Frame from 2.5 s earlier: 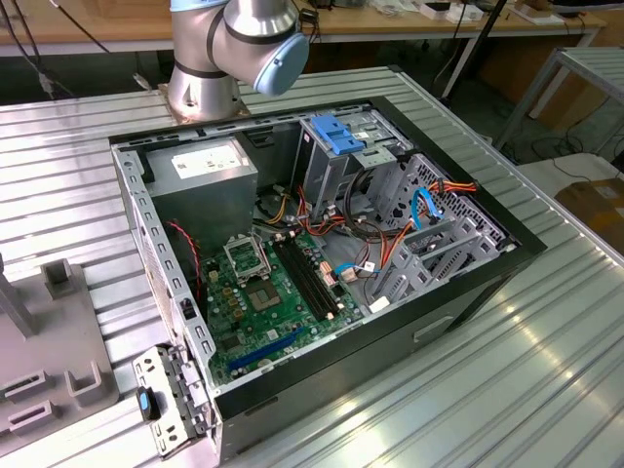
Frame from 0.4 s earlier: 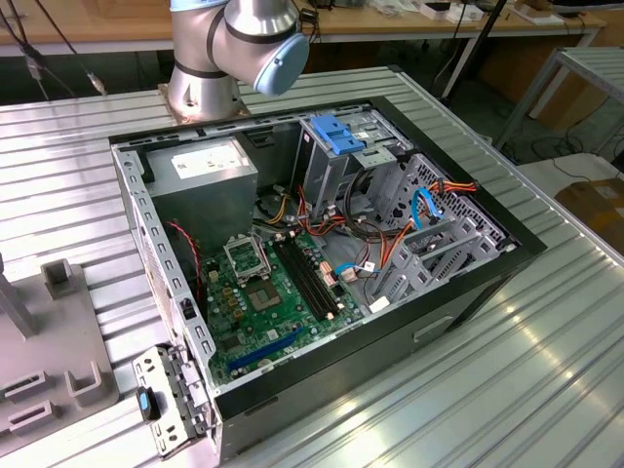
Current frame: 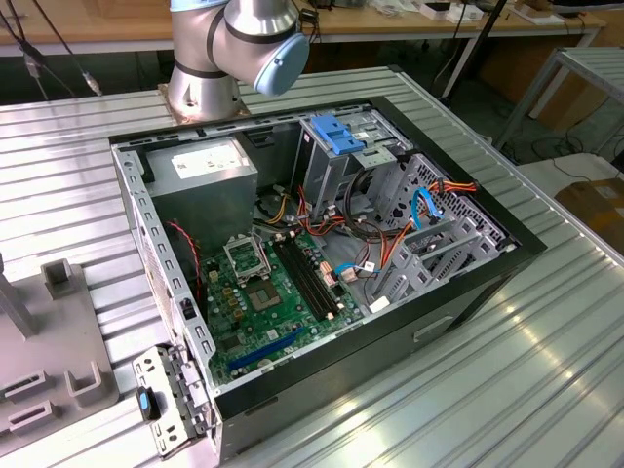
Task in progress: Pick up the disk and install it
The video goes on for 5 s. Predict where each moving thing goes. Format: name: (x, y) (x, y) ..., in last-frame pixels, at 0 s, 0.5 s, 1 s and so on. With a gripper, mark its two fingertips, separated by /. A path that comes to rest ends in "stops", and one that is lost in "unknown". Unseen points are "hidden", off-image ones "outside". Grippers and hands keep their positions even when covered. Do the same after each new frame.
hard disk in blue caddy: hidden hidden hidden hidden hidden hidden hidden hidden hidden (2, 162) (4, 132)

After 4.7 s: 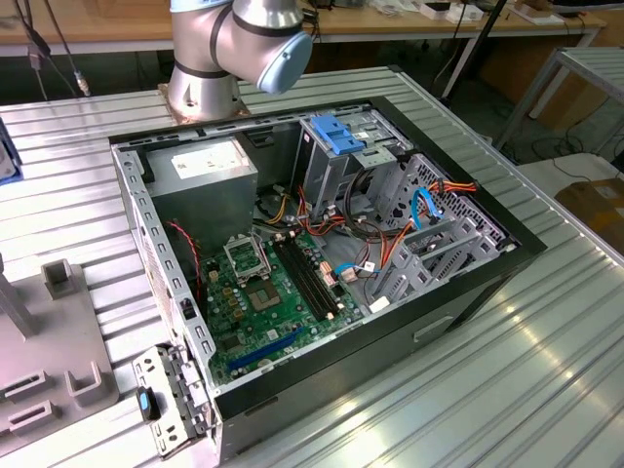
hard disk in blue caddy: (3, 151) (4, 120) (16, 103) (35, 96) (59, 93) (82, 90) (105, 87) (129, 84) (157, 81) (186, 78) (210, 76)
gripper: outside outside outside outside outside/(1, 58) (33, 37)/(39, 55) (61, 36)/(69, 53) (96, 34)/(105, 51) (132, 33)/(142, 48) (160, 31)/(170, 47) (186, 30)/(197, 45)

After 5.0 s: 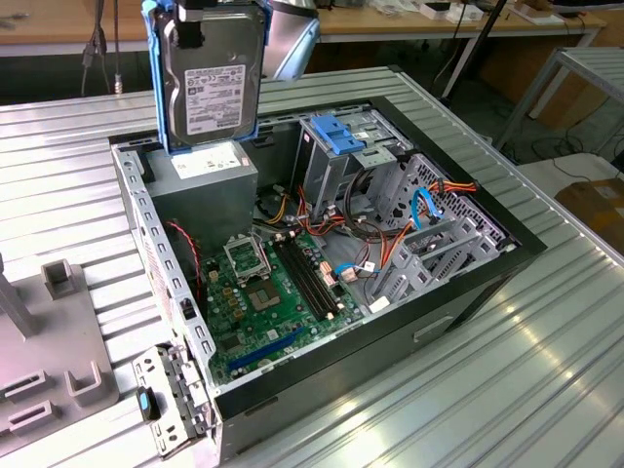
hard disk in blue caddy: (210, 76) (229, 74) (248, 72) (267, 70) (284, 68) (301, 67) (318, 65) (333, 64) (344, 62) (352, 61) (359, 60)
gripper: (186, 30)/(197, 45) (210, 29)/(221, 43) (231, 28)/(243, 42) (245, 28)/(258, 41) (268, 27)/(281, 40) (285, 26)/(298, 39) (301, 25)/(314, 38) (320, 25)/(334, 37) (335, 24)/(349, 36) (338, 24)/(351, 36) (346, 24)/(360, 35)

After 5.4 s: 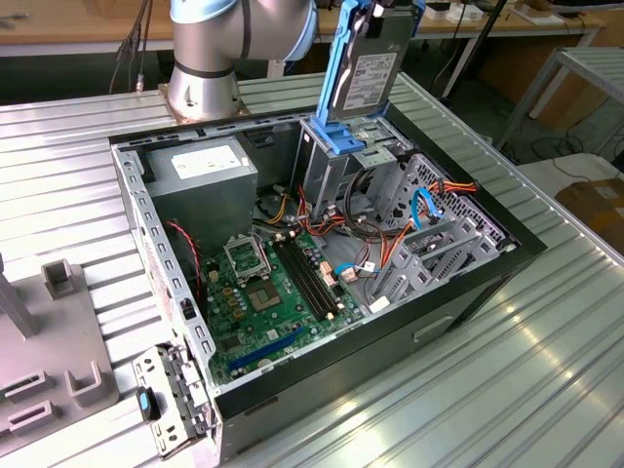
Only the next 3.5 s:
hard disk in blue caddy: (368, 58) (371, 58) (375, 60) (379, 63) (383, 67) (387, 70) (392, 76) (397, 82)
gripper: (357, 23)/(371, 35) (361, 23)/(375, 34) (362, 23)/(375, 35) (365, 26)/(379, 38) (370, 31)/(385, 43) (376, 35)/(391, 48) (380, 39)/(395, 51) (387, 45)/(402, 57)

